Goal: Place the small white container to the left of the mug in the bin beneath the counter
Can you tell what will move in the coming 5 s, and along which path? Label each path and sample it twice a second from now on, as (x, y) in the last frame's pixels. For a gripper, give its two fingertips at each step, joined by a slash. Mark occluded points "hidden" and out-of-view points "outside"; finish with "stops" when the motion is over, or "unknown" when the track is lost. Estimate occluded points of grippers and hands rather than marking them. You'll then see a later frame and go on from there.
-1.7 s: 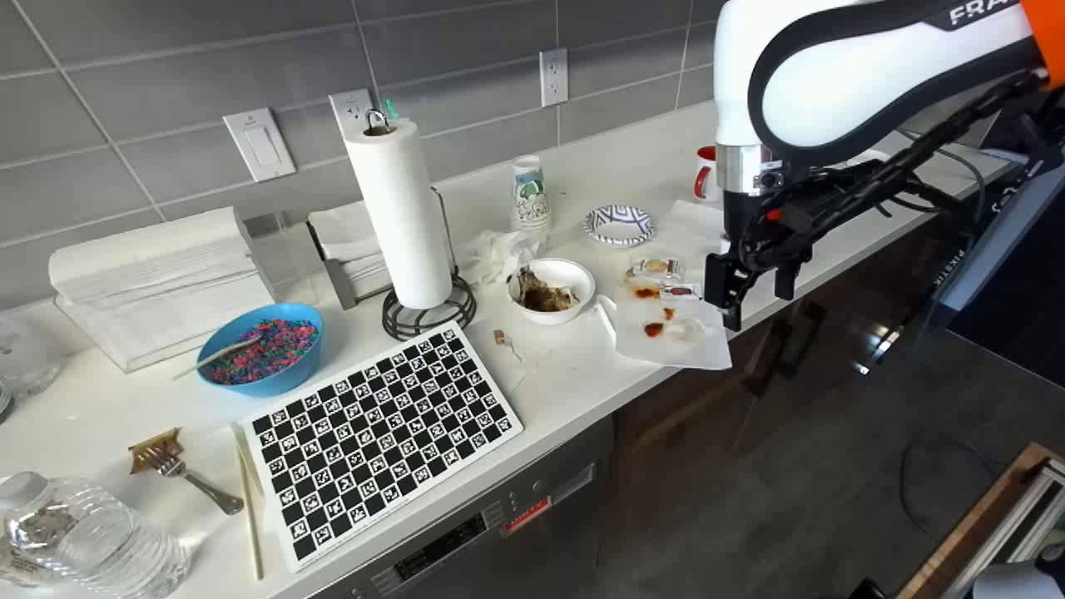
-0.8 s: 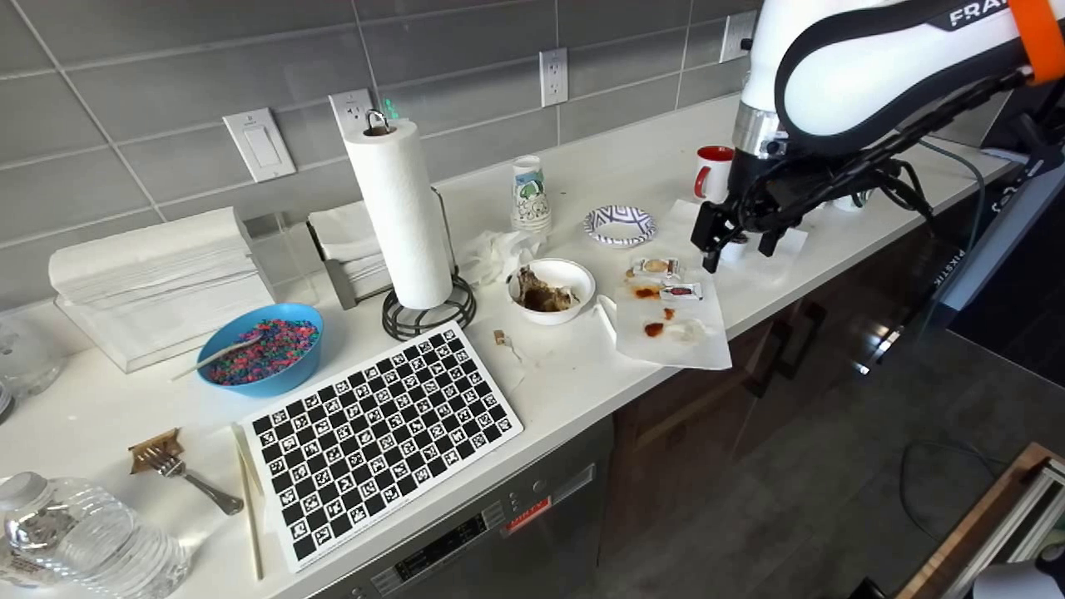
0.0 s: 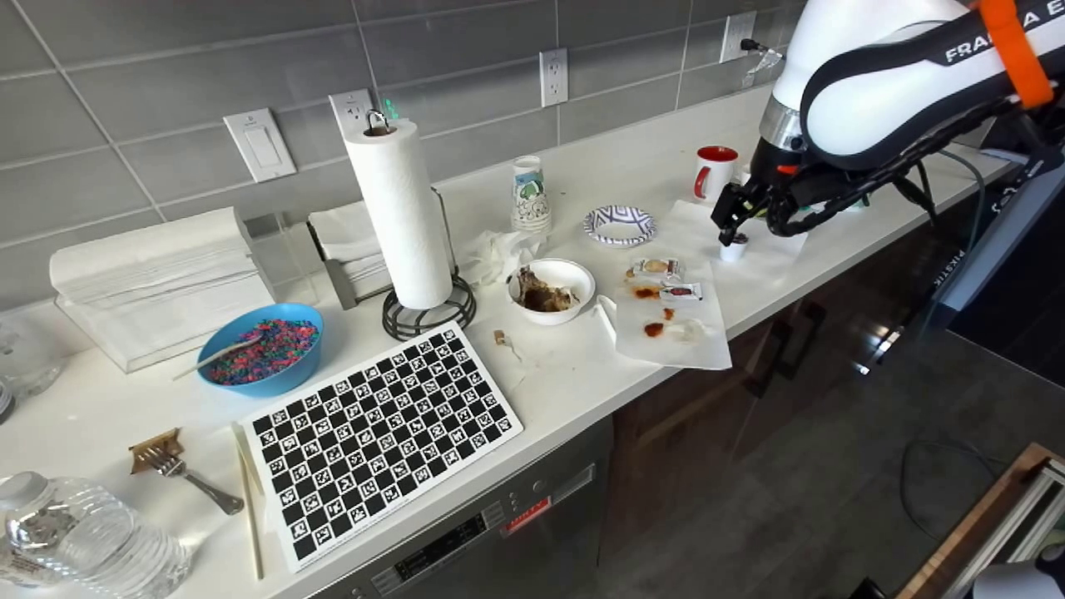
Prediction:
small white container: (732, 246) (732, 246) (732, 246) (732, 246) (732, 247) (732, 247) (732, 248) (735, 242) (739, 226) (770, 209) (803, 271)
gripper: (775, 227)/(727, 242) (763, 198)/(726, 218) (748, 207)/(718, 230) (746, 208)/(716, 231) (755, 214)/(728, 238) (751, 222)/(726, 247) (741, 237)/(727, 251) (737, 236)/(731, 241) (741, 219)/(735, 225) (771, 198)/(765, 205) (803, 261)/(799, 268)

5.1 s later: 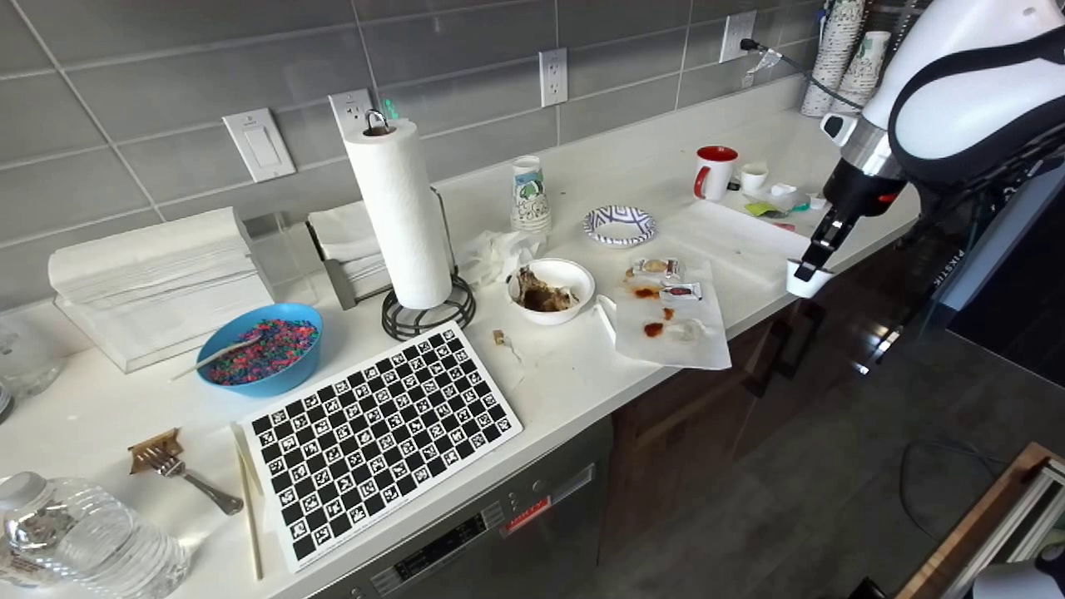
small white container: (807, 280) (792, 340) (769, 368) (774, 377) (766, 384) (761, 401) (761, 402) (761, 404) (751, 405) (738, 406) (724, 407)
gripper: (806, 271)/(802, 278) (789, 333)/(785, 338) (767, 360)/(762, 365) (771, 369)/(766, 373) (764, 376)/(759, 381) (759, 396)/(755, 401) (759, 400)/(755, 406) (763, 398)/(758, 403) (745, 408)/(740, 411) (728, 410)/(723, 412) (722, 407)/(717, 408)

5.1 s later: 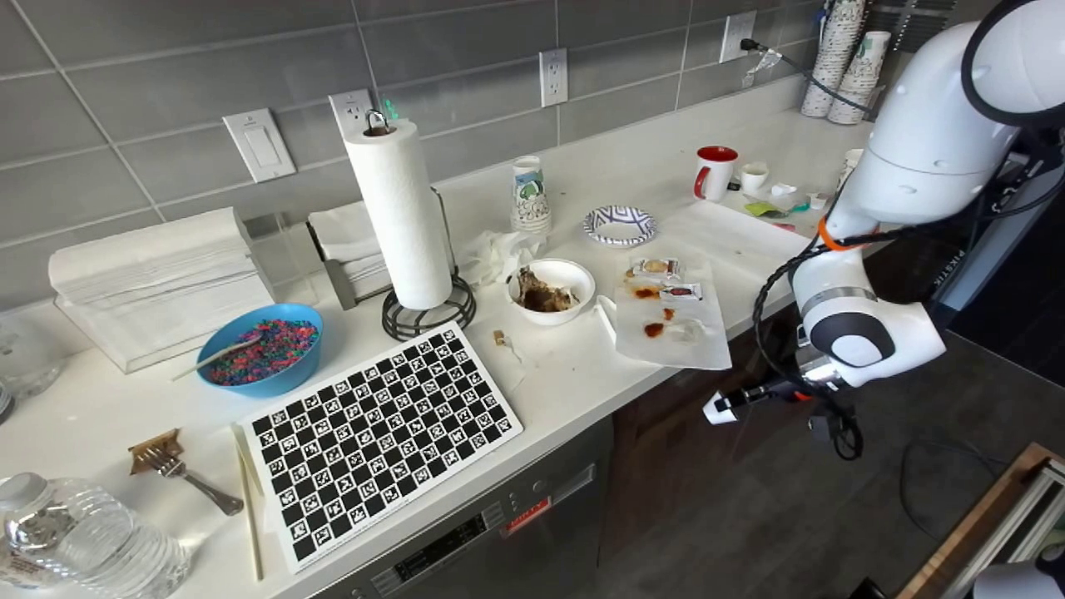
small white container: (721, 408) (711, 399) (704, 393) (698, 389) (692, 388) stops
gripper: (721, 406)/(716, 408) (711, 393)/(706, 394) (706, 393)/(701, 393) (703, 389)/(697, 389) (696, 386)/(691, 386) (689, 382)/(684, 382) (686, 379)/(681, 379) (687, 378)/(681, 378) (686, 375)/(681, 376) (690, 377)/(685, 380) (695, 379)/(690, 384)

